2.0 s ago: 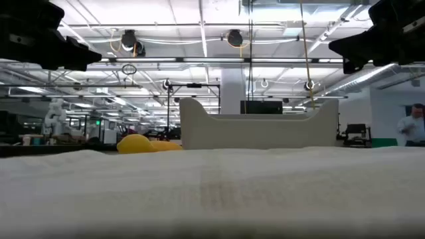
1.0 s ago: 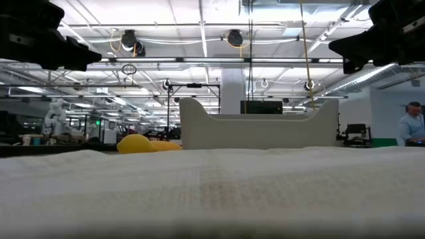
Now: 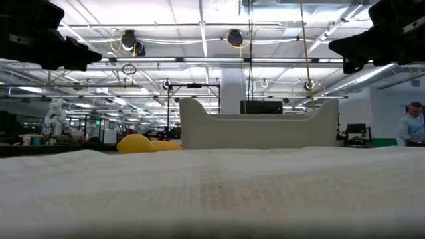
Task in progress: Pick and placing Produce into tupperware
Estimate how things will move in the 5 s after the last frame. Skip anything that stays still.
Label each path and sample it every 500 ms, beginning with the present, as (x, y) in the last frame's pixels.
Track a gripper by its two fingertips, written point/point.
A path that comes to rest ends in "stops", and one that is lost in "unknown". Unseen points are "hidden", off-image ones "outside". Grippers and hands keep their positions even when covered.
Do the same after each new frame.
robot's left gripper: (100, 57)/(98, 57) (100, 57)/(98, 57) (100, 57)/(98, 57) (100, 57)/(98, 57) (100, 56)/(98, 56) (103, 45)/(101, 44) (113, 55)/(112, 54) (127, 47)/(127, 47) (149, 44)/(149, 44) (162, 58)/(162, 58) (171, 54)/(171, 54)

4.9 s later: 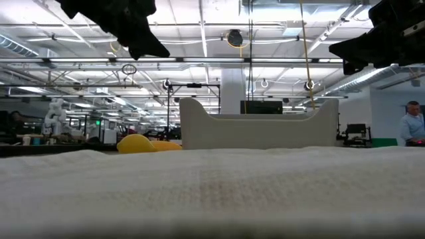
robot's left gripper: (170, 55)/(170, 55) (174, 61)/(174, 61) (180, 72)/(180, 72) (175, 90)/(175, 90) (170, 105)/(170, 105) (159, 104)/(159, 104) (168, 102)/(167, 102) (171, 104)/(164, 99) (179, 109)/(172, 105) (179, 126)/(172, 124) (173, 145)/(164, 145)

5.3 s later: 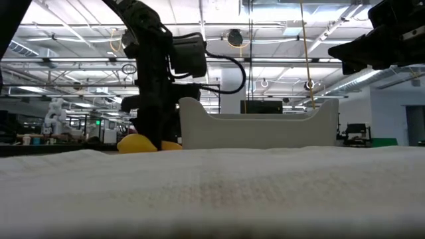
orange-yellow oblong toy food: (165, 147) (165, 147) (168, 138) (171, 129) (175, 119) (188, 102) (201, 84) (215, 70) (230, 63) (246, 57) (255, 69)
robot's left gripper: (168, 160)/(158, 161) (168, 163)/(157, 165) (166, 164)/(161, 165) (170, 148)/(163, 149) (181, 127)/(176, 128) (198, 97)/(195, 97) (204, 87)/(201, 86) (224, 74)/(223, 71) (240, 64)/(239, 60) (258, 54)/(259, 48) (264, 78)/(264, 71)

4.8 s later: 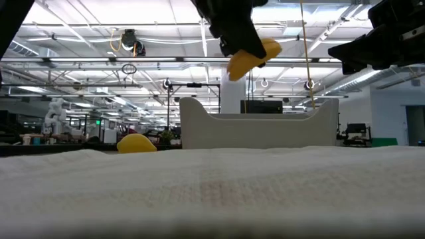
orange-yellow oblong toy food: (254, 58) (255, 84) (250, 99) (244, 111) (243, 120) (242, 125) (242, 128) (242, 129) hidden hidden (242, 130)
robot's left gripper: (264, 64)/(264, 56) (266, 89)/(266, 82) (259, 106)/(263, 104) (254, 124)/(262, 123) (253, 128)/(261, 128) (255, 135)/(265, 136) (256, 139)/(265, 139) stops

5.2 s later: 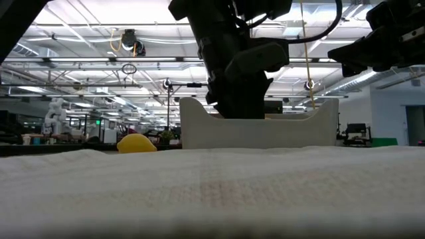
robot's left gripper: (256, 140)/(264, 140) (256, 140)/(264, 140) (255, 141)/(266, 140) (255, 113)/(264, 108) (245, 78)/(246, 78) (227, 25)/(227, 25) (193, 66)/(193, 66) (155, 46)/(155, 46) (138, 74)/(138, 74) (138, 76)/(138, 76) (142, 80)/(142, 81)
robot's right gripper: (329, 54)/(329, 54) (329, 54)/(329, 54) (329, 54)/(329, 54) (329, 54)/(329, 54) (329, 54)/(329, 54) (329, 49)/(329, 49) (334, 42)/(334, 42) (334, 41)/(334, 41) (334, 43)/(334, 43) (318, 66)/(318, 66) (291, 68)/(291, 68)

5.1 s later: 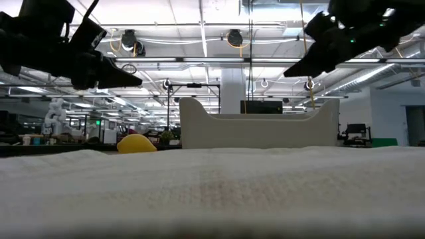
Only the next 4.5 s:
robot's left gripper: (142, 81)/(142, 81) (142, 84)/(142, 84) (141, 87)/(141, 87) (140, 91)/(140, 92) (140, 97)/(139, 97) (140, 97)/(140, 97) (139, 100)/(139, 100) stops
robot's right gripper: (286, 71)/(286, 71) (265, 66)/(265, 66) (257, 85)/(257, 85) (249, 92)/(249, 92) (252, 100)/(252, 100) (251, 97)/(244, 97) (256, 118)/(246, 118) (264, 124)/(252, 124) (266, 135)/(253, 134) (266, 146)/(252, 145)

